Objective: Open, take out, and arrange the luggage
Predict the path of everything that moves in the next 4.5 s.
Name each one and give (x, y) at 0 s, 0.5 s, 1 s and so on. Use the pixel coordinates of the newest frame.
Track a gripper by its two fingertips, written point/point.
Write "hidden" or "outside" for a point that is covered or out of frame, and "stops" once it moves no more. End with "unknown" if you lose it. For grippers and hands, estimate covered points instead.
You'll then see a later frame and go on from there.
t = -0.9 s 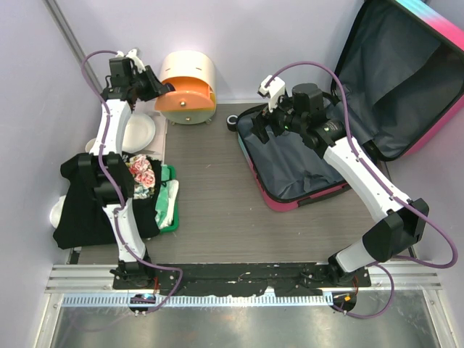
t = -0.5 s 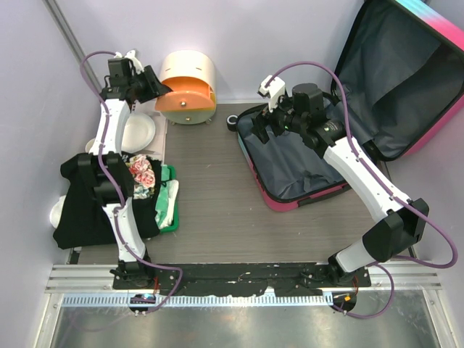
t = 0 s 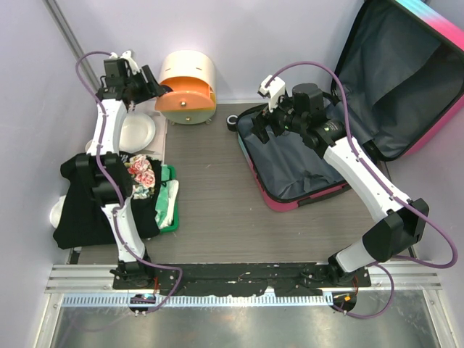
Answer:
orange organizer drawer: (185, 98) (185, 98) (185, 98) (185, 98) (186, 98) (186, 98) (187, 95) (188, 88) stops
robot's left gripper: (150, 96)/(163, 90) (143, 88)/(149, 85) (144, 86)/(146, 86) (164, 91)/(166, 91) (149, 85)/(154, 84) (171, 102)/(173, 102) (181, 101)/(183, 100) (182, 87)/(184, 86) (181, 85)/(188, 83) (159, 80)/(183, 83)
robot's right gripper: (251, 130)/(268, 112) (251, 130)/(268, 112) (252, 130)/(269, 112) (252, 131)/(269, 113) (252, 132)/(269, 113) (252, 132)/(269, 114) (253, 132)/(270, 114) (256, 133)/(273, 115) (258, 132)/(276, 115) (300, 112)/(324, 109)

